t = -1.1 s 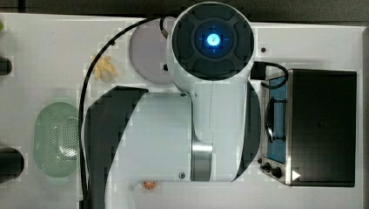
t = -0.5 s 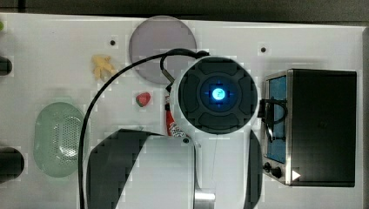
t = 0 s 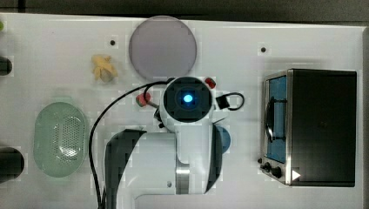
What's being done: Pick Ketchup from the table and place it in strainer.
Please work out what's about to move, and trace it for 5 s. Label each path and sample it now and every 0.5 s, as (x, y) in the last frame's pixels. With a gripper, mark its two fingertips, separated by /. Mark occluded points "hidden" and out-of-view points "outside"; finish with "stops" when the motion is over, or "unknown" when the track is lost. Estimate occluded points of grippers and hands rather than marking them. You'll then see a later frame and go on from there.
red ketchup bottle: hidden hidden hidden (175, 126) (176, 127) (179, 128) (166, 122) (134, 121) (108, 130) (82, 139) (65, 145)
gripper: (197, 134)/(168, 122) (191, 124)/(163, 126) (190, 125)/(165, 128) (191, 127)/(167, 129) (187, 126)/(170, 128) (191, 135)/(173, 137) (184, 124)/(162, 127) (125, 135)/(102, 138) (81, 145)/(60, 147) (72, 147)/(50, 145) (78, 149)/(50, 145)

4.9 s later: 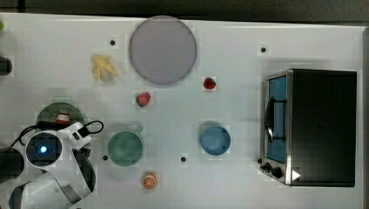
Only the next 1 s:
gripper: (79, 151)/(52, 147) (72, 126)/(40, 120) (131, 101)/(100, 82)

